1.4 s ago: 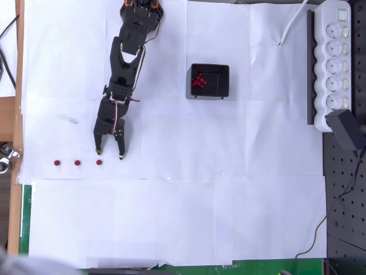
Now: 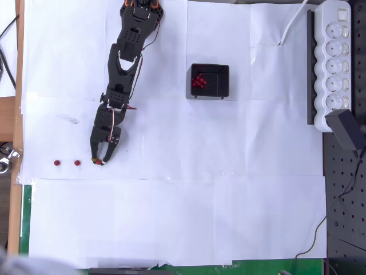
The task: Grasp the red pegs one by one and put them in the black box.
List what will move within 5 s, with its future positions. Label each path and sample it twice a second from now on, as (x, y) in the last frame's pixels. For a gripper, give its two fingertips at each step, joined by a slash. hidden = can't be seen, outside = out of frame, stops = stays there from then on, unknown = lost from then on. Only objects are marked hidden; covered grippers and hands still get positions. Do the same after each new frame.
red peg: (98, 162) hidden hidden hidden hidden (199, 85) stops
black robot gripper: (94, 162)/(102, 164) (137, 133)/(144, 133) (179, 103)/(186, 102) (202, 87)/(211, 84) (176, 96)/(189, 94) (120, 114)/(136, 117) (96, 141)/(111, 146) (86, 152)/(101, 158) (82, 155)/(96, 162) (77, 158)/(91, 165) (74, 159)/(88, 166)

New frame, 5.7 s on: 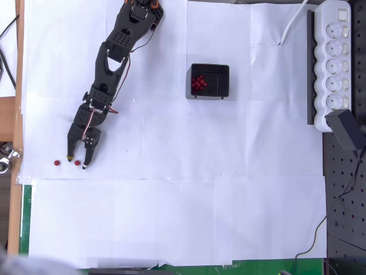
red peg: (77, 163) (77, 163) (77, 163) (76, 162) (80, 157) (102, 143) hidden hidden hidden (197, 84) (197, 84)
black robot gripper: (69, 161)/(83, 168) (69, 161)/(83, 169) (70, 162)/(84, 169) (70, 161)/(81, 167) (75, 157)/(83, 160) (126, 128)/(134, 128) (195, 91)/(202, 89) (202, 87)/(211, 84) (152, 102)/(164, 101) (71, 124)/(85, 131) (54, 143)/(69, 152)

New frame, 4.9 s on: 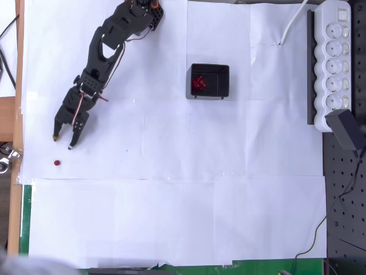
red peg: (57, 163) (57, 163) (57, 163) (57, 163) (66, 161) (125, 140) (220, 93) hidden hidden (198, 82) (198, 82)
black robot gripper: (55, 140)/(69, 149) (51, 155)/(66, 164) (51, 160)/(65, 169) (52, 162)/(64, 169) (61, 160)/(69, 164) (121, 140)/(129, 141) (213, 93)/(222, 90) (202, 89)/(213, 85) (179, 82)/(190, 78) (148, 72)/(156, 71) (140, 68)/(147, 67)

